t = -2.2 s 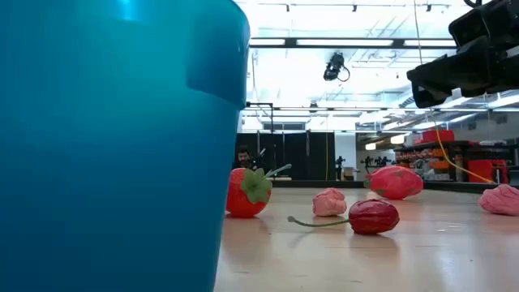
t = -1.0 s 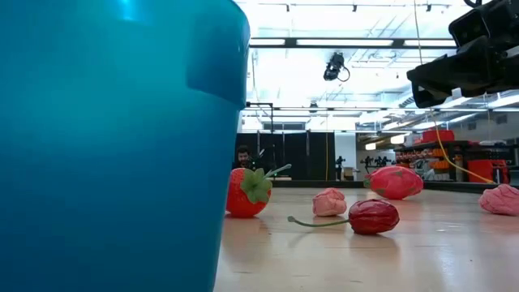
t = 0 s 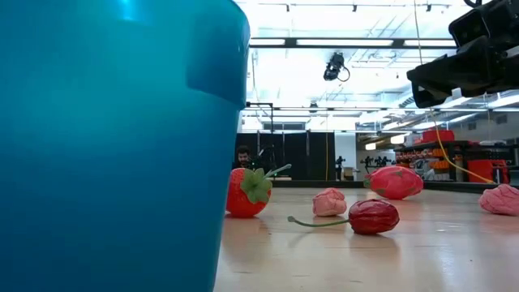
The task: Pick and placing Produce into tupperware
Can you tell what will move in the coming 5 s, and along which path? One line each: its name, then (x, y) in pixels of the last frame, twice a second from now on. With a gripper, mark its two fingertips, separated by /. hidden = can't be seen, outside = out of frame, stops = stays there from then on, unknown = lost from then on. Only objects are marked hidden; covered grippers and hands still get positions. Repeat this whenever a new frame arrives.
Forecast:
robot's left gripper: (107, 26)/(93, 15) (107, 26)/(94, 15) (106, 26)/(94, 16) (107, 26)/(94, 15) (107, 26)/(94, 15) (107, 26)/(93, 15) (107, 26)/(93, 15) (107, 25)/(94, 16) outside outside (189, 10)/(188, 1)
robot's right gripper: (415, 71)/(407, 75) (415, 71)/(407, 75) (415, 71)/(407, 75) (415, 71)/(407, 75) (411, 68)/(404, 72) (411, 68)/(404, 72) (411, 68)/(404, 72) (408, 13)/(400, 21) outside outside outside/(366, 5)

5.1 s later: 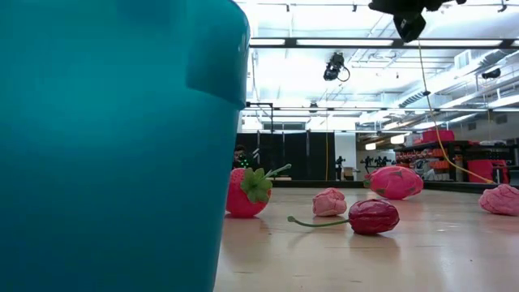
blue plastic tub: (114, 146) (114, 146) (114, 146) (114, 146) (114, 146) (114, 146) (114, 146) (122, 150) (130, 155) stops
pink dragon fruit: (394, 182) (394, 182) (394, 182) (395, 182) (384, 160) (314, 55) hidden hidden hidden hidden hidden
robot's left gripper: (192, 17)/(190, 9) (201, 32)/(200, 27) (203, 41)/(203, 37) (203, 43)/(203, 38) (203, 42)/(203, 38) (203, 42)/(204, 38) (203, 42)/(204, 38) (203, 41)/(204, 37) (203, 41)/(204, 37) (194, 56)/(194, 53) (104, 120)/(102, 112)
robot's right gripper: outside/(368, 7) (372, 66)/(369, 77) (394, 145)/(383, 147) (407, 189)/(393, 187) (393, 182)/(383, 181) (308, 36)/(295, 63) (188, 23)/(175, 57) (122, 73)/(107, 117) (123, 115)/(103, 139) (183, 28)/(167, 49) (330, 45)/(306, 66)

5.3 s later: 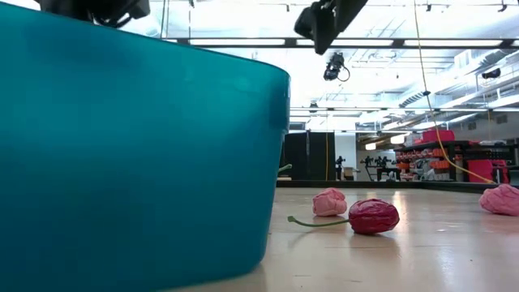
robot's left gripper: (78, 144)/(73, 137) (49, 178)/(36, 179) (35, 193)/(21, 199) (35, 193)/(22, 198) (14, 188)/outside outside outside (151, 101)/(150, 82) (147, 154)/(134, 135) (140, 181)/(123, 165) (165, 145)/(150, 119)
robot's right gripper: (340, 32)/(321, 54) (340, 15)/(321, 38) (339, 16)/(321, 38) (337, 15)/(319, 37) (337, 15)/(319, 37) (337, 16)/(319, 37) (336, 16)/(318, 36) (333, 14)/(315, 35) (358, 29)/(339, 48) stops

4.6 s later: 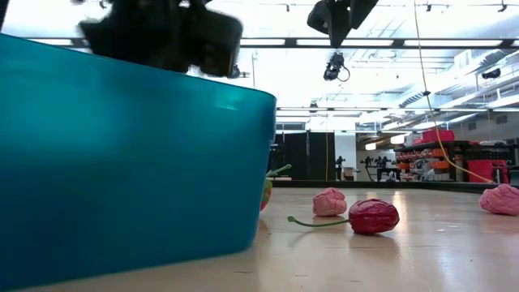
robot's left gripper: (152, 168)/(140, 147) (165, 147)/(147, 120) (122, 128)/(108, 98) (128, 83)/(111, 74) (135, 26)/(137, 15) (131, 8)/outside (136, 12)/outside (136, 11)/outside (140, 11)/(141, 0) (146, 9)/outside (151, 8)/outside
robot's right gripper: (355, 28)/(336, 47) (355, 29)/(336, 47) (344, 29)/(326, 47) (305, 138)/(300, 141) (246, 138)/(247, 143) (216, 175)/(223, 176) (220, 191)/(226, 190) (222, 179)/(222, 180) (197, 47)/(194, 51) (172, 121)/(168, 124) (167, 88)/(166, 103)

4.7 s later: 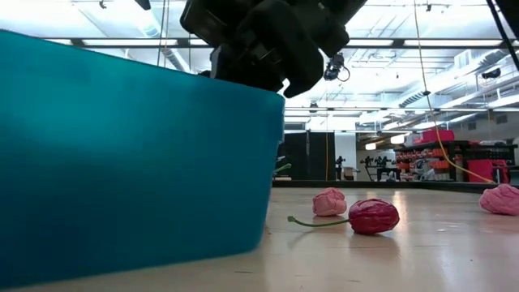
robot's left gripper: (147, 9)/outside (151, 9)/outside (37, 27)/(20, 5) outside outside outside outside outside outside outside (131, 103)/(130, 102)
robot's right gripper: (173, 136)/(167, 139) (167, 34)/(171, 63) outside/(243, 1) outside outside outside outside outside outside outside/(356, 24) outside

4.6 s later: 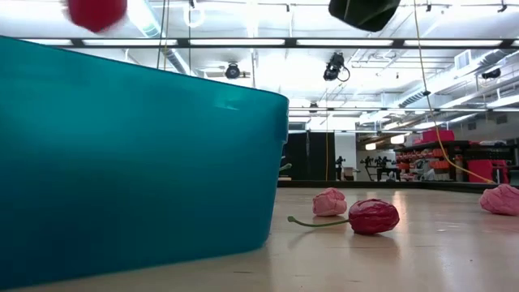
blue plastic tub: (131, 165) (131, 165) (131, 165) (131, 165) (131, 165) (131, 165) (131, 165) (131, 165) (131, 165) (131, 165) (155, 160)
wrinkled pink produce: (501, 200) (501, 200) (501, 200) (501, 200) (503, 199) (511, 202) (515, 203) (411, 128) hidden hidden hidden
robot's left gripper: outside (130, 117)/(128, 117) (137, 119)/(118, 116) outside outside outside outside outside outside outside outside
robot's right gripper: outside/(354, 21) outside outside outside/(402, 27) (504, 197)/(500, 189) (485, 212)/(481, 208) outside (452, 189)/(450, 190) outside (123, 31)/(128, 44) (168, 71)/(180, 96)

